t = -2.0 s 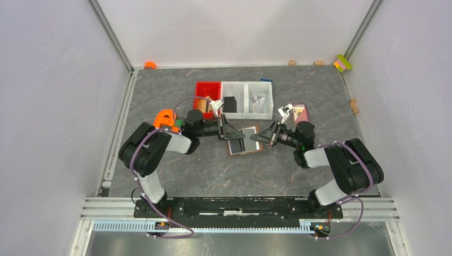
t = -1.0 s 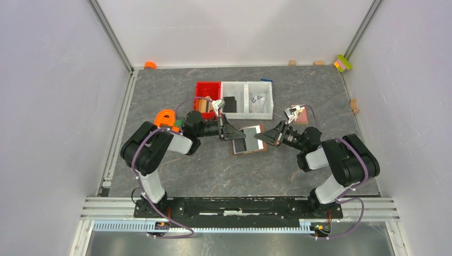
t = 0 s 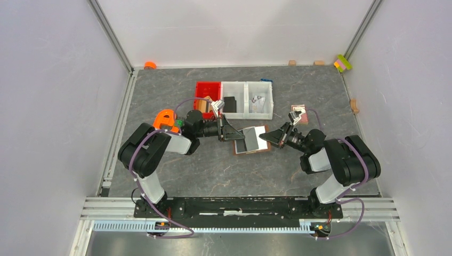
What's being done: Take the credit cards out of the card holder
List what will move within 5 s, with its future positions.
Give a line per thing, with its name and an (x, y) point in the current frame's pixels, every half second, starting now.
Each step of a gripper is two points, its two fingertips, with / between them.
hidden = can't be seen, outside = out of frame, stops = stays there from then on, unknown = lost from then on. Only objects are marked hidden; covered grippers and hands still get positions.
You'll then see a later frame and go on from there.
brown card holder: (252, 140) (253, 141) (253, 142) (251, 142) (252, 142) (256, 140) (261, 139) stops
black credit card: (251, 139) (252, 139) (253, 140) (252, 140) (250, 140) (248, 138) (245, 136) (243, 118) (241, 95) (233, 97) (230, 101)
dark credit card with chip: (242, 144) (242, 144) (243, 145) (242, 146) (243, 146) (247, 143) (252, 141) stops
robot's left gripper: (244, 136)/(244, 136) (244, 137)/(244, 137) (247, 141)/(247, 140) (247, 140)/(247, 140) (247, 141)/(247, 141) (245, 138)/(245, 138) (241, 136)/(241, 136) (238, 126)/(238, 126) (239, 94)/(239, 94) (232, 91)/(232, 91) (231, 98)/(231, 98)

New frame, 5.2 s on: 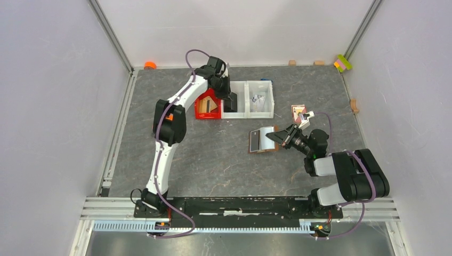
brown card holder: (263, 140) (263, 140) (263, 140) (258, 143) (257, 145) (259, 145) (260, 145) (260, 145) (260, 145) (258, 146) (256, 148)
robot's left gripper: (233, 100)/(233, 100) (224, 105)/(230, 104) (227, 122)/(237, 123) (231, 145)/(239, 147) (239, 143)/(246, 145) stops
robot's right gripper: (267, 134)/(267, 134) (267, 134)/(267, 134) (269, 135)/(270, 135) (263, 140)/(269, 140) (258, 143)/(268, 142) (261, 141)/(278, 139) (276, 122)/(296, 123) (269, 136)/(288, 134) (266, 141)/(282, 140) (262, 143)/(272, 142) (262, 145)/(270, 145)

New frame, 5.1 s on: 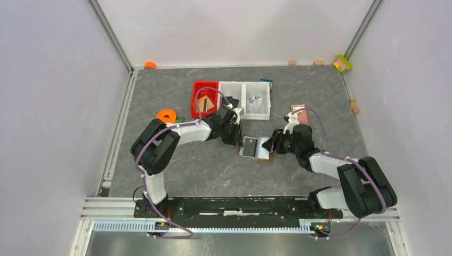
brown card holder: (256, 149) (254, 148) (254, 148) (253, 149) (253, 145) (252, 138) (251, 136) (255, 137) (258, 139) stops
dark credit card with chip: (249, 147) (248, 146) (248, 147) (247, 147) (246, 143) (245, 137) (245, 136) (249, 137) (251, 138) stops
robot's left gripper: (240, 145)/(242, 146) (235, 144)/(242, 145) (237, 146)/(244, 145) (244, 147)/(245, 147) (243, 144)/(243, 144) (241, 138)/(241, 138) (241, 136)/(241, 136) (246, 137)/(246, 137) (249, 139)/(249, 139) stops
robot's right gripper: (263, 145)/(270, 145) (267, 143)/(267, 143) (266, 145)/(267, 145) (265, 146)/(265, 146) (264, 143)/(267, 143) (266, 137)/(275, 135) (263, 138)/(271, 132) (258, 144)/(261, 140) stops

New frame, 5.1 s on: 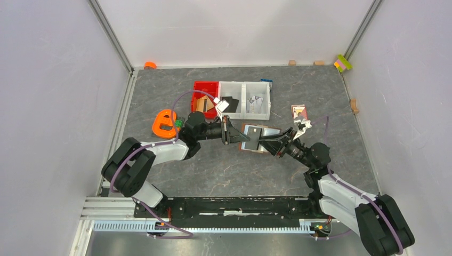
robot's left gripper: (250, 139)/(250, 139) (251, 141)/(251, 141) (251, 144)/(251, 144) (250, 147)/(250, 147) (250, 148)/(250, 148) (250, 148)/(250, 148) (251, 147)/(251, 147) (250, 146)/(251, 146) (248, 146)/(249, 146) stops
robot's right gripper: (259, 140)/(261, 137) (260, 140)/(261, 138) (260, 142)/(261, 139) (258, 141)/(258, 141) (257, 139)/(257, 139) (259, 139)/(259, 139) (261, 140)/(261, 140) (256, 144)/(258, 142) (255, 145)/(256, 144) stops

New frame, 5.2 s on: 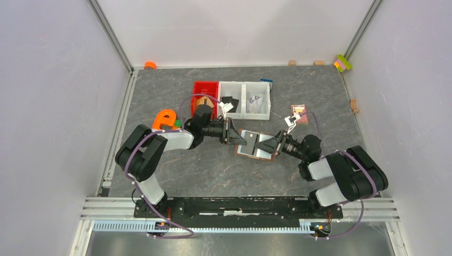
brown card holder: (256, 145) (257, 152) (258, 159) (255, 153) (253, 148) (255, 149) stops
dark credit card with chip: (249, 144) (251, 148) (253, 152) (251, 147) (248, 143) (251, 144) (251, 145) stops

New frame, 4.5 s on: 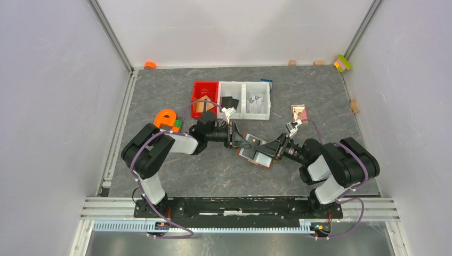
brown card holder: (257, 151) (257, 151) (258, 150) (258, 149) (258, 145) (256, 136) (251, 128) stops
dark credit card with chip: (251, 148) (251, 148) (252, 147) (253, 146) (253, 142) (249, 134) (243, 127) (242, 128) (241, 130) (246, 129) (254, 127)
robot's left gripper: (250, 147)/(251, 147) (251, 148)/(252, 147) (252, 146)/(253, 146) (254, 146)/(254, 146) (254, 144)/(254, 144) (250, 133)/(250, 132) (246, 128)/(246, 128) (245, 127)/(246, 127) (245, 133)/(246, 132) stops
robot's right gripper: (257, 147)/(257, 149) (257, 147)/(258, 149) (258, 147)/(258, 148) (259, 146)/(259, 147) (258, 144)/(258, 146) (254, 133)/(254, 132) (249, 127)/(250, 126) (248, 126)/(249, 126) (247, 128)/(247, 128) (250, 126)/(250, 126) (254, 125)/(254, 125)

